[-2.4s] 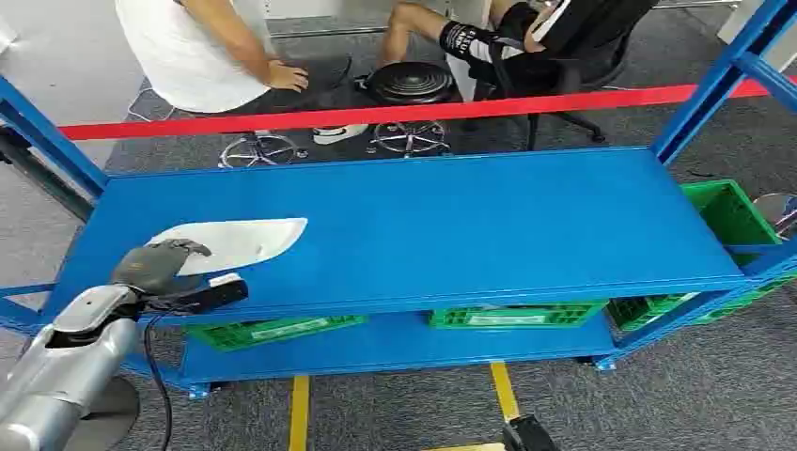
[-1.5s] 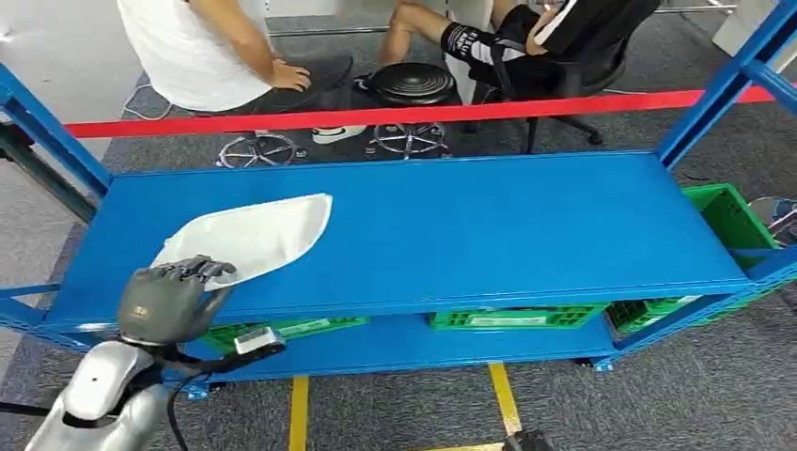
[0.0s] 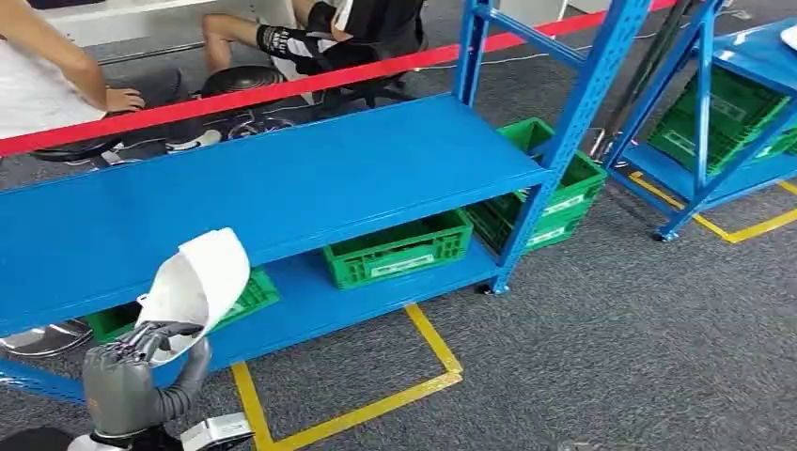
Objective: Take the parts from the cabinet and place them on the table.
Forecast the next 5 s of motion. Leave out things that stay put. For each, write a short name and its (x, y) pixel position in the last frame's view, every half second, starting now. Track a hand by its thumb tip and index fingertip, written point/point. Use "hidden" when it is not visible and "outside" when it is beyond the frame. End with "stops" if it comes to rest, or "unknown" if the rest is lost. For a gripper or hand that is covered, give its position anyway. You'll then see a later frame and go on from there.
white curved plastic part: (194, 293) (183, 286) (187, 284) (202, 279) (216, 263) (226, 259) (239, 257) (258, 259) (267, 260) (271, 259) (278, 257)
left robot hand: (201, 336)/(202, 328) (192, 331)/(184, 322) (197, 330)/(180, 321) (215, 326)/(194, 318) (242, 312)/(216, 307) (252, 307)/(223, 301) (262, 306)/(232, 298) (275, 308)/(244, 296) (281, 308)/(250, 293) (283, 308)/(252, 293) (288, 308)/(257, 292)

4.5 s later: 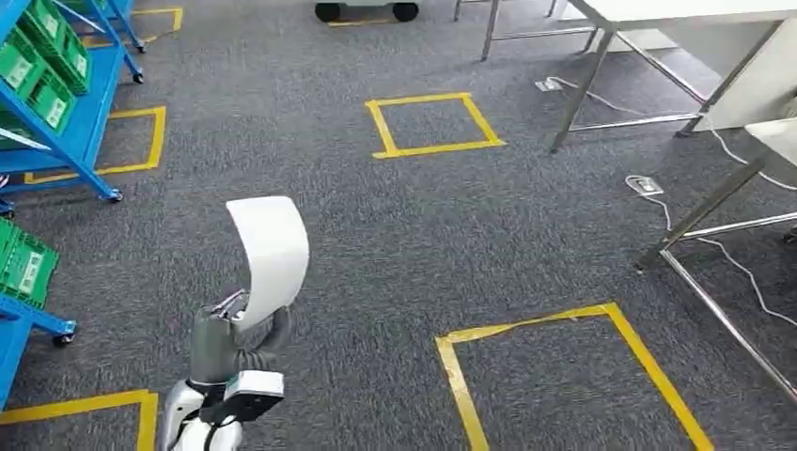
white curved plastic part: (271, 259) (278, 257) (242, 262) (234, 259) (241, 257) (251, 257) (240, 256) (248, 254) (232, 251) stops
left robot hand: (283, 308)/(252, 293) (288, 308)/(257, 292) (264, 312)/(232, 302) (260, 310)/(226, 300) (264, 308)/(230, 296) (272, 308)/(239, 294) (265, 308)/(230, 295) (270, 307)/(236, 294) (257, 304)/(222, 292) stops

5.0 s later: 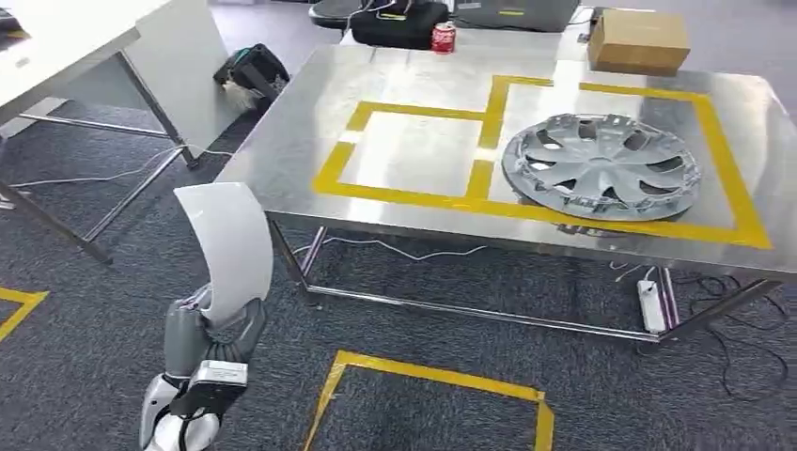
white curved plastic part: (232, 250) (243, 244) (237, 239) (232, 233) (227, 228) (231, 212) (235, 196) (230, 187) (232, 191) (244, 202) (253, 211)
left robot hand: (255, 300)/(220, 288) (264, 295)/(229, 282) (256, 288)/(222, 274) (247, 280)/(216, 267) (239, 273)/(209, 259) (238, 258)/(212, 242) (237, 242)/(215, 225) (231, 231)/(210, 213) (232, 232)/(212, 214) (242, 233)/(218, 204) (252, 233)/(218, 189)

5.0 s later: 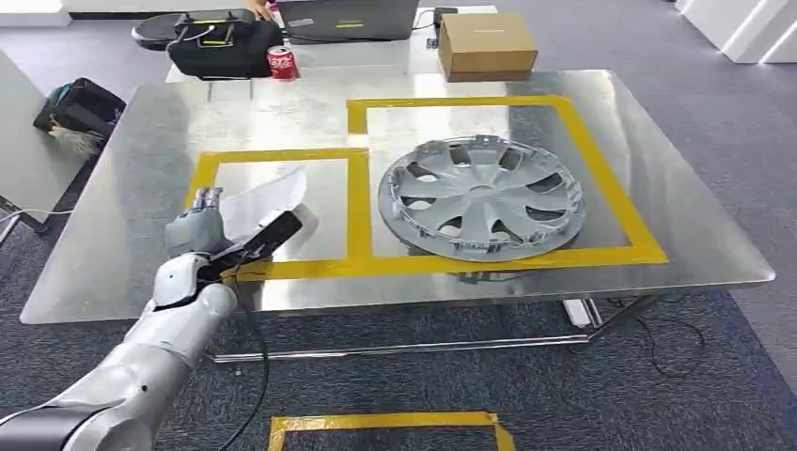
white curved plastic part: (253, 211) (254, 207) (218, 209) (302, 183) (387, 157) (475, 138) (578, 151) (681, 164) (760, 185) (787, 206) hidden
left robot hand: (252, 233)/(218, 189) (245, 233)/(213, 186) (137, 292)/(68, 250) (135, 345)/(83, 316) (133, 399)/(98, 382) (131, 442)/(110, 435) outside outside outside outside outside

